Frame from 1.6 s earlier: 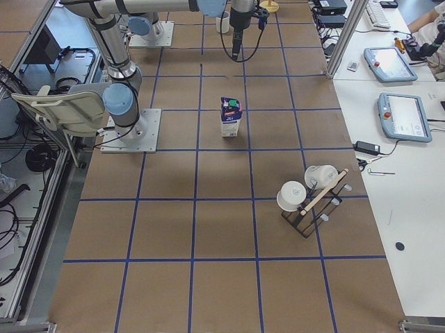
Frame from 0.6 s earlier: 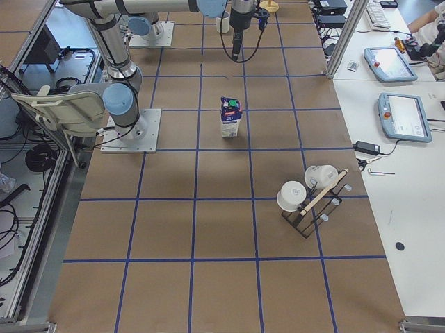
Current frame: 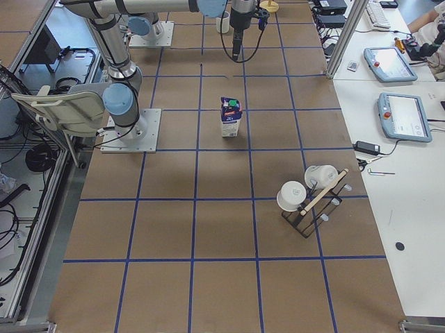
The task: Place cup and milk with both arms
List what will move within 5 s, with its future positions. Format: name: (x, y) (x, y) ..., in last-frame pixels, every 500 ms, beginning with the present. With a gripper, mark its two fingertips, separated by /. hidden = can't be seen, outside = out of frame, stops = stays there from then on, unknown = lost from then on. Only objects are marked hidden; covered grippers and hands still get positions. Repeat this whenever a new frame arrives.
white cup: (222, 23) (222, 23) (222, 23) (222, 23) (222, 23) hidden hidden hidden (234, 19) hidden hidden
robot's left gripper: outside outside outside outside outside/(226, 7) (221, 13)/(219, 21) (221, 20)/(218, 27) (221, 23)/(220, 24) (228, 20)/(228, 21) (233, 33)/(233, 34) (230, 54)/(230, 55)
robot's right gripper: (236, 47)/(235, 60) (236, 47)/(235, 60) (236, 46)/(235, 60) (236, 47)/(234, 60) (236, 47)/(234, 60) (239, 51)/(239, 65) (242, 64)/(243, 79) (238, 84)/(240, 99) (233, 93)/(235, 108) (232, 95)/(233, 111) (233, 98)/(235, 113)

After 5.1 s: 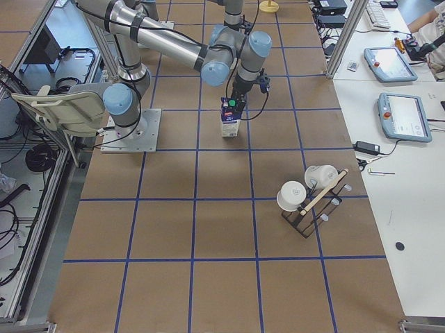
blue and white milk carton: (231, 117) (231, 117) (231, 117) (231, 107) (232, 92) (232, 81) (230, 77) (229, 73) stops
robot's left gripper: (229, 56)/(229, 57) (222, 63)/(222, 64) (221, 63)/(220, 67) (233, 41)/(232, 50) (239, 11)/(241, 19) outside outside stops
robot's right gripper: (233, 99)/(235, 113) (231, 101)/(232, 112) (229, 101)/(230, 111) (230, 102)/(231, 109) (233, 84)/(233, 90) (230, 64)/(230, 70) (229, 60)/(230, 66) (227, 59)/(227, 64) (225, 58)/(225, 63) (225, 57)/(224, 62) (226, 52)/(225, 64)

